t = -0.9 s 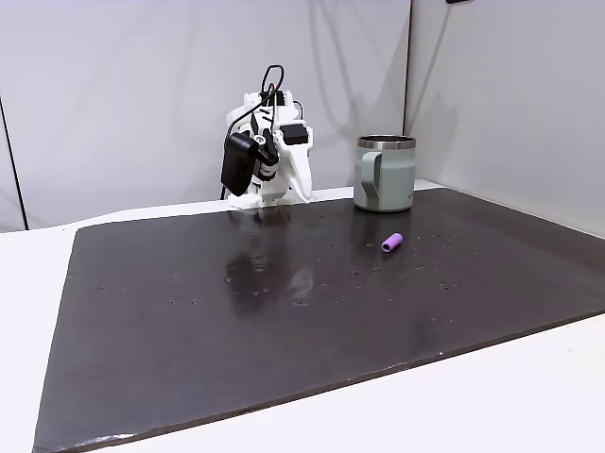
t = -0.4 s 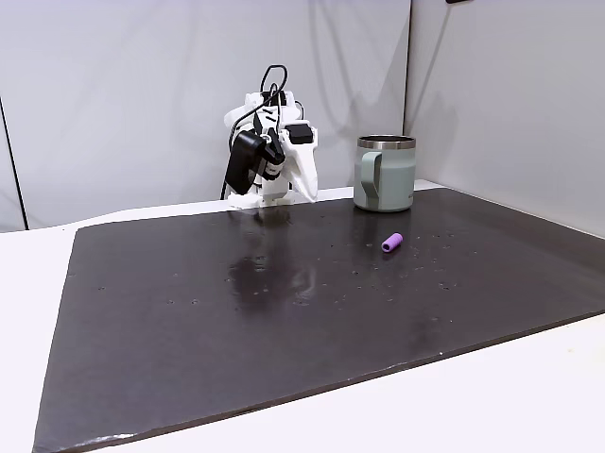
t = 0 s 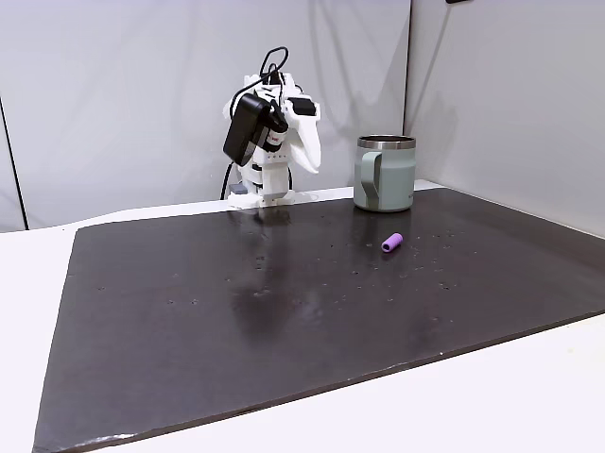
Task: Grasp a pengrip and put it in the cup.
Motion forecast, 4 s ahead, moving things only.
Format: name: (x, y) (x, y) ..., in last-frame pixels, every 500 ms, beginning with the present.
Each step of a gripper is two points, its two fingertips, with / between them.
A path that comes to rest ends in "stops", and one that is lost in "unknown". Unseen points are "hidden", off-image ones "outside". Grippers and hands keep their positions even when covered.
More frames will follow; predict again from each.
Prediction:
purple pen grip: (392, 243) (392, 243) (392, 243) (392, 243) (392, 243) (392, 243) (383, 236) (385, 185) (398, 115)
white robot gripper: (313, 173)/(317, 170) (335, 151)/(347, 139) (348, 184)/(372, 178) (372, 216)/(401, 215) (375, 246)/(404, 253) (385, 246)/(412, 251) (377, 238)/(393, 242) (381, 186)/(390, 188) (394, 116)/(404, 116)

